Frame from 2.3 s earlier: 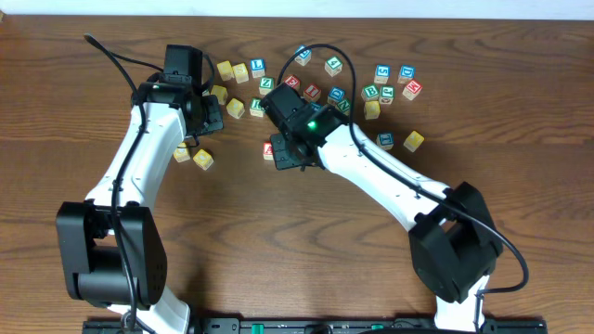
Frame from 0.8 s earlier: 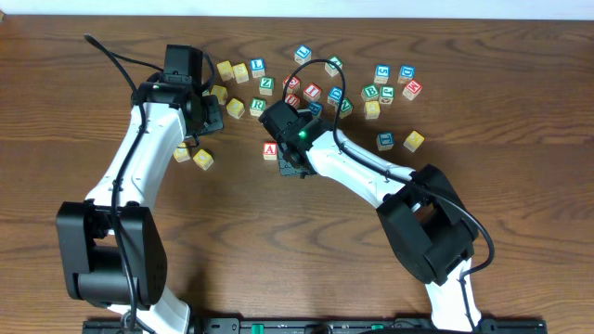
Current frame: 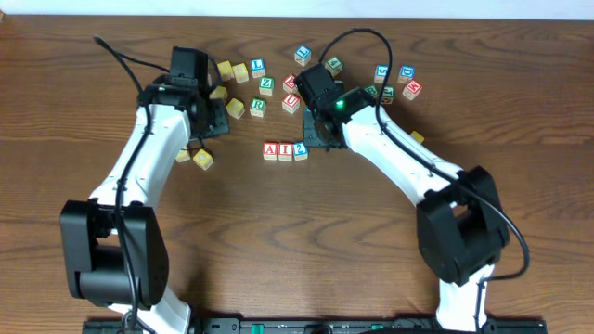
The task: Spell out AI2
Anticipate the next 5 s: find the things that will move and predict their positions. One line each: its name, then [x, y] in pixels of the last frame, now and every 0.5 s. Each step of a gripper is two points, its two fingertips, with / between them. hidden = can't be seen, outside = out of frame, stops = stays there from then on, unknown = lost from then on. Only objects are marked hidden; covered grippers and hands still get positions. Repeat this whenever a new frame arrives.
red letter A block: [270, 150] [270, 150] [270, 150] [270, 150] [270, 150] [269, 151] [272, 151] [278, 151] [280, 151] stops
robot's left gripper: [212, 126]/[213, 125] [237, 139]/[239, 139] [245, 141]/[246, 141] [247, 147]/[248, 147] [259, 147]/[260, 147] [259, 147]/[260, 147] [261, 147]/[262, 147] [269, 148]/[270, 148] [271, 148]/[272, 148] stops
robot's right gripper: [324, 137]/[324, 137] [317, 145]/[317, 145] [316, 148]/[316, 148] [313, 153]/[313, 153] [312, 152]/[312, 152] [304, 154]/[304, 154] [304, 154]/[304, 154] [312, 153]/[312, 153] [315, 153]/[315, 153] [316, 156]/[316, 156] [316, 158]/[316, 158]

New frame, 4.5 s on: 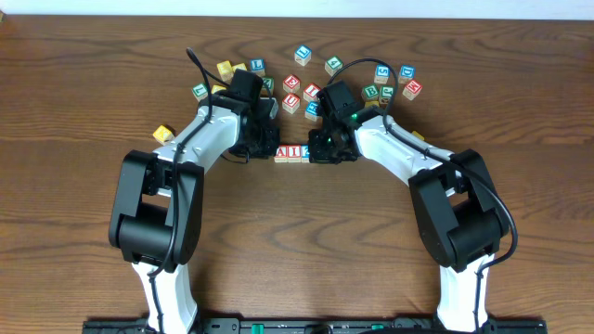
robot's left gripper: [272, 150]/[273, 151] [272, 152]/[274, 152] [266, 151]/[267, 151] [239, 137]/[241, 137] [125, 87]/[154, 82] [105, 94]/[162, 84] stops
robot's right gripper: [316, 156]/[316, 156] [316, 158]/[316, 158] [319, 158]/[319, 158] [345, 144]/[345, 144] [384, 116]/[395, 117] [409, 119]/[465, 122] [418, 156]/[475, 160] [419, 170]/[475, 169] [427, 185]/[478, 185] [408, 195]/[456, 183] [407, 196]/[455, 184]

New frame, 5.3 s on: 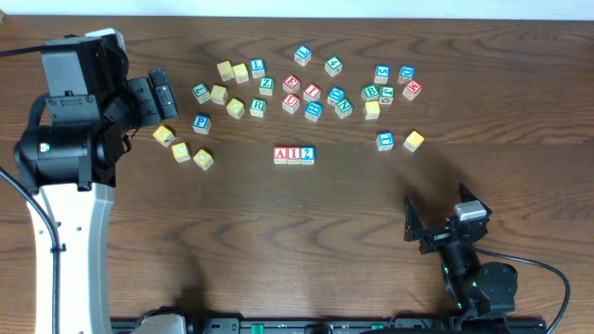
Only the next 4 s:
robot's left gripper: [106, 94]/[162, 84] [105, 94]/[162, 84] [100, 116]/[159, 105] [117, 161]/[171, 150] [137, 190]/[187, 183] [140, 193]/[190, 188] stops

